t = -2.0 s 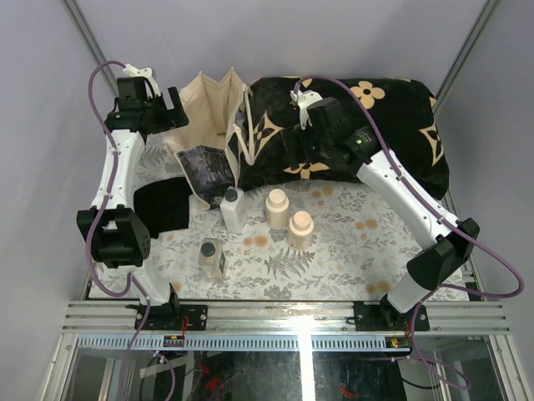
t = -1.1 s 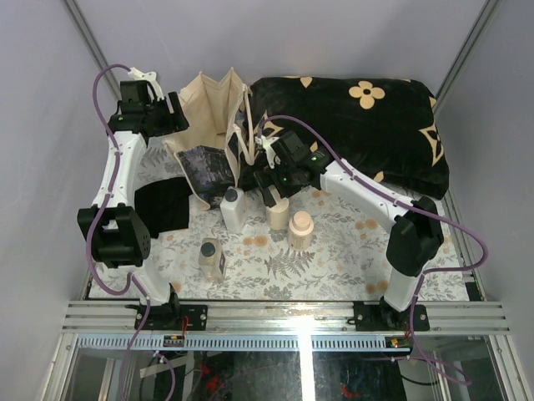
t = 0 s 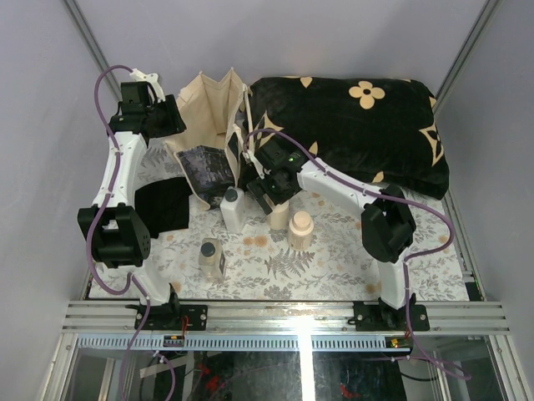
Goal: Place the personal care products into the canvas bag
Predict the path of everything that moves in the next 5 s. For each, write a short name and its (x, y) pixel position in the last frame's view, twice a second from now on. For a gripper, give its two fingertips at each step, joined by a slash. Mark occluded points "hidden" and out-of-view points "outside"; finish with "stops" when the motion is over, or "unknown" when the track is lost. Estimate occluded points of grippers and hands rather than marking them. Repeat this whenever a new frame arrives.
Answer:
beige round bottle: (279, 210) (279, 210) (279, 199) (279, 166) (292, 141) hidden hidden hidden hidden hidden hidden
robot's left gripper: (172, 129)/(184, 126) (172, 129)/(185, 126) (173, 129)/(186, 126) (180, 127)/(182, 127) (183, 127)/(184, 127) (184, 127)/(184, 127) (197, 127)/(197, 127) (191, 130)/(191, 130) (187, 144)/(187, 144) (189, 145)/(189, 145) (190, 147)/(190, 147)
robot's right gripper: (267, 213)/(287, 198) (270, 217)/(289, 201) (272, 217)/(288, 203) (273, 183)/(291, 168) (290, 131)/(313, 119) (251, 106)/(273, 90) (208, 126)/(225, 110) (207, 144)/(222, 129) (208, 152)/(221, 133) (209, 156)/(221, 137) (205, 174)/(216, 156)

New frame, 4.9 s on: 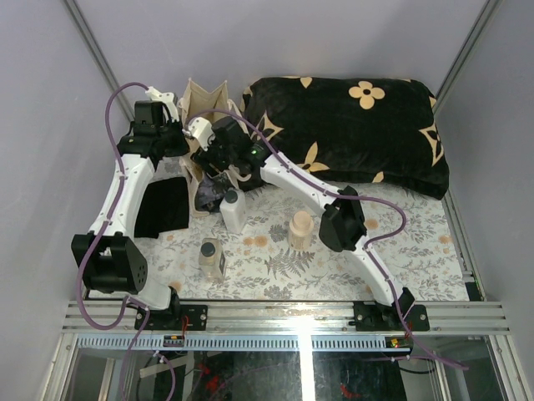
robot's left gripper: (190, 146)/(190, 146) (191, 147)/(191, 147) (189, 147)/(189, 147) (178, 144)/(178, 144) (175, 142)/(175, 142) stops
robot's right gripper: (204, 170)/(215, 152) (202, 175)/(216, 152) (204, 170)/(219, 147) (212, 124)/(235, 99) (223, 134)/(246, 117) (232, 132)/(232, 132) (233, 124)/(233, 124) (231, 120)/(236, 117) (258, 128)/(286, 116) (297, 210)/(325, 202) (288, 236)/(315, 224)

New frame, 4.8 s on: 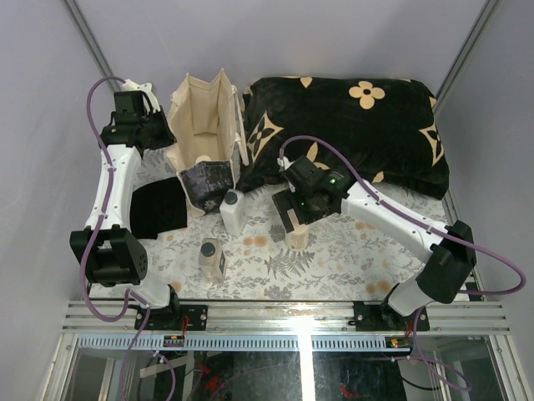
beige round bottle: (296, 230) (297, 229) (298, 228) (297, 224) hidden hidden (201, 109) hidden hidden hidden (196, 158)
robot's right gripper: (288, 229)/(315, 217) (286, 238)/(311, 225) (289, 239)/(307, 228) (278, 200)/(298, 186) (261, 140)/(283, 125) (226, 117)/(246, 98) (199, 136)/(216, 118) (200, 153)/(215, 137) (194, 149)/(213, 129) (196, 145)/(217, 125) (235, 114)/(265, 93)

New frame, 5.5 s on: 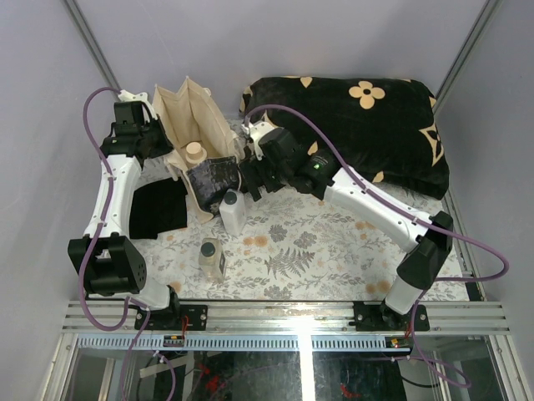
white bottle with dark cap: (233, 212) (233, 212) (233, 212) (233, 212) (233, 212) (234, 212) (248, 214) (271, 201) hidden hidden hidden
robot's right gripper: (250, 189)/(275, 173) (231, 191)/(260, 190) (212, 205)/(241, 204) (221, 206)/(249, 204) (220, 202)/(240, 201) (225, 201)/(242, 200) (227, 201)/(243, 197) (267, 197)/(284, 191) (280, 137)/(299, 129) (235, 105)/(252, 93) (198, 99)/(213, 85)

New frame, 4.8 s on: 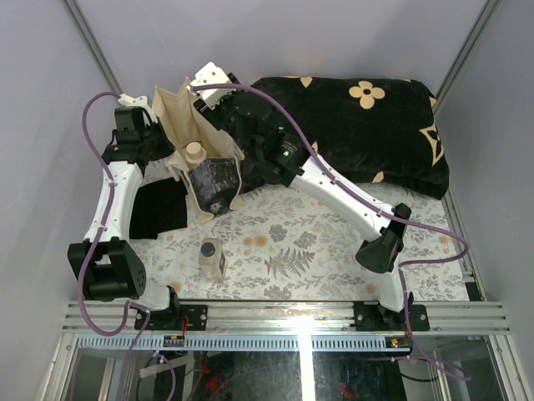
cream canvas bag: (199, 149) (199, 149) (201, 148) (202, 148) (204, 149) (206, 150) (209, 151) stops
white bottle with dark cap: hidden hidden (219, 145) (219, 146) (221, 151) stops
robot's right gripper: (209, 99)/(225, 85) (183, 118)/(196, 105) (199, 122)/(212, 113) (204, 128)/(216, 120) (204, 138)/(216, 131) (205, 147)/(216, 140) (197, 150)/(218, 135) (199, 113)/(225, 92) (224, 179)/(249, 159) (212, 250)/(231, 224) (186, 256)/(211, 234)

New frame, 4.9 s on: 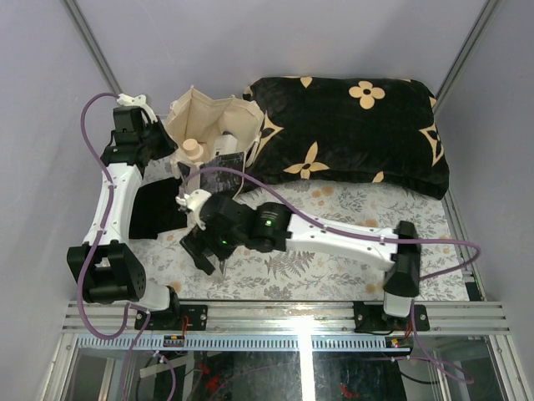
clear square bottle with dark cap: (212, 259) (212, 259) (212, 259) (212, 259) (216, 258) (223, 255) (226, 253) hidden hidden (233, 116) (218, 133)
robot's right gripper: (197, 264)/(218, 239) (193, 253)/(223, 237) (196, 260)/(226, 247) (200, 266)/(225, 254) (209, 261)/(232, 250) (213, 257)/(228, 249) (236, 240)/(250, 231) (273, 145)/(292, 137) (246, 110)/(261, 99) (235, 116)/(248, 107) (217, 137)/(228, 132)

